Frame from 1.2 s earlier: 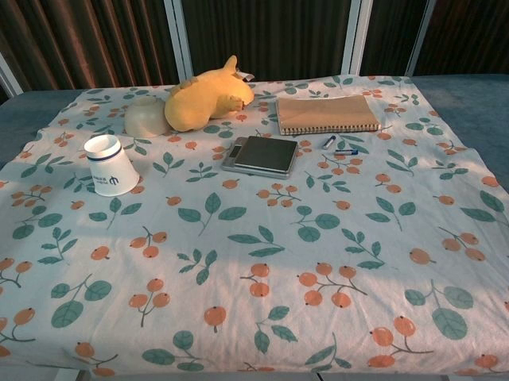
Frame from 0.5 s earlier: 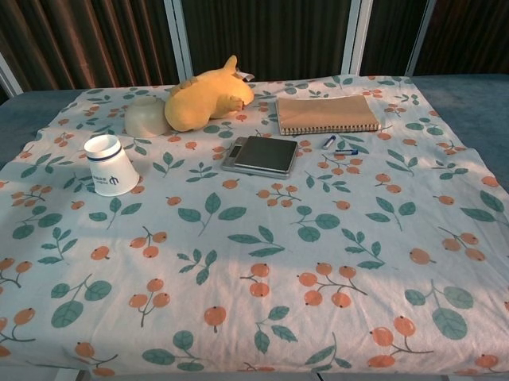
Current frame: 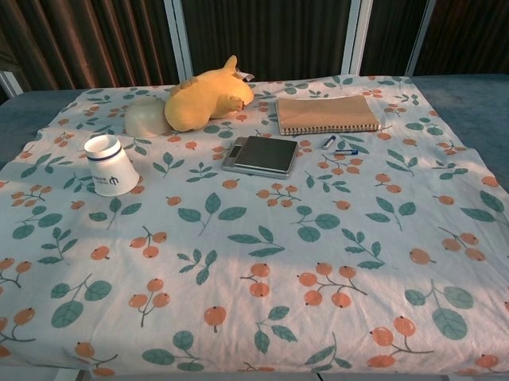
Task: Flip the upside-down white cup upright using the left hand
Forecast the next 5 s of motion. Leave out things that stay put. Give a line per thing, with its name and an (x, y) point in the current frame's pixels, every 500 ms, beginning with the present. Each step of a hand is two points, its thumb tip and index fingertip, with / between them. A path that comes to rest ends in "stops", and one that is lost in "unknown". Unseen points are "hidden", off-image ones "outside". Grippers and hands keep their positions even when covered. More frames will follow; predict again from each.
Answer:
white paper cup: (111, 167) (111, 167) (111, 167) (111, 167) (113, 166) (116, 166) (137, 163) (150, 171) (148, 183) stops
left robot hand: outside (73, 160)/(126, 105) (91, 168)/(144, 123) (89, 175)/(142, 135) (93, 173)/(140, 138) (101, 169)/(134, 144) (121, 168)/(145, 143) (135, 177)/(154, 150) (125, 187)/(148, 151) (111, 189)/(147, 139) (122, 198)/(168, 153)

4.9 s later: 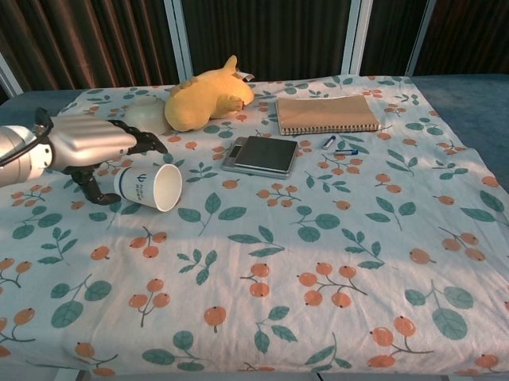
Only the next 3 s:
white paper cup: (149, 187) (149, 187) (149, 186) (152, 181) (163, 160) (161, 159) (153, 164)
left robot hand: (120, 198)/(166, 152) (137, 204)/(181, 160) (141, 204)/(182, 163) (148, 194)/(174, 164) (159, 168)/(176, 137) (158, 161)/(163, 131) (153, 167)/(157, 129)

